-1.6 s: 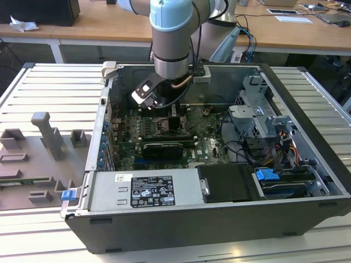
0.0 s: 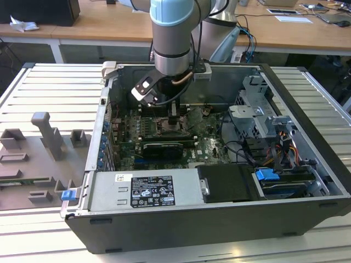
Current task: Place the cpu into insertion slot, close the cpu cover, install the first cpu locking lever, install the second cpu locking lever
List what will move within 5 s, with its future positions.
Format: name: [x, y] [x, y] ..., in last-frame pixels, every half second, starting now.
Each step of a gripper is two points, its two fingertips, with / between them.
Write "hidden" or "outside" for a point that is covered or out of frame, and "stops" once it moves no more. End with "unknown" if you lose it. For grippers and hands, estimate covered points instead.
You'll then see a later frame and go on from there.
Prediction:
gripper: [173, 126]/[173, 125] [173, 125]/[173, 125] [173, 125]/[173, 124] [173, 124]/[173, 124] [173, 124]/[173, 124] [173, 124]/[173, 124] [174, 124]/[174, 124] [174, 123]/[174, 123] [174, 121]/[174, 121] [175, 118]/[175, 117] [178, 117]/[178, 117]

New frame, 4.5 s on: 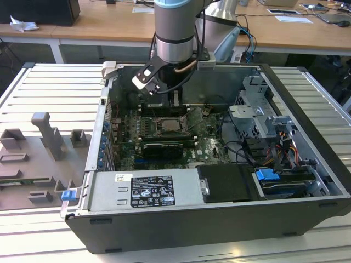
gripper: [175, 118]/[175, 117] [178, 117]/[178, 117] [178, 116]/[178, 116] [179, 116]/[179, 116] [181, 116]/[181, 115] [181, 114]/[181, 114] [182, 114]/[182, 114] [184, 112]/[184, 111] [187, 109]/[187, 109] [190, 109]/[190, 108] [194, 109]/[194, 108]

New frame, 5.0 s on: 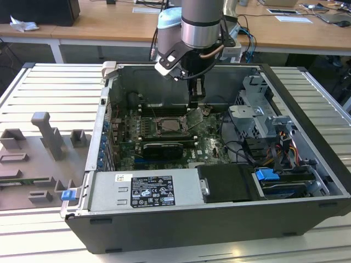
gripper: [194, 109]/[194, 108] [197, 109]/[197, 108] [200, 110]/[200, 110] [201, 111]/[201, 111] [203, 111]/[203, 111] [205, 111]/[205, 111] [206, 112]/[206, 112] [208, 112]/[208, 112] [210, 114]/[210, 113] [210, 116]/[210, 116] [208, 116]/[207, 116]

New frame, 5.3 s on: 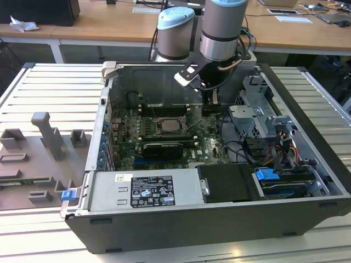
metal CPU socket cover: [192, 118] [190, 118] [188, 117] [187, 117] [186, 117] [185, 117] [184, 116] [183, 116] [176, 121] [172, 125] [171, 125]
gripper: [206, 116]/[206, 115] [201, 116]/[201, 116] [197, 116]/[197, 116] [196, 116]/[196, 116] [195, 116]/[195, 116] [194, 116]/[194, 116] [193, 116]/[193, 116] [192, 116]/[192, 116] [188, 116]/[188, 116] [183, 116]/[183, 116] [179, 118]/[179, 118]

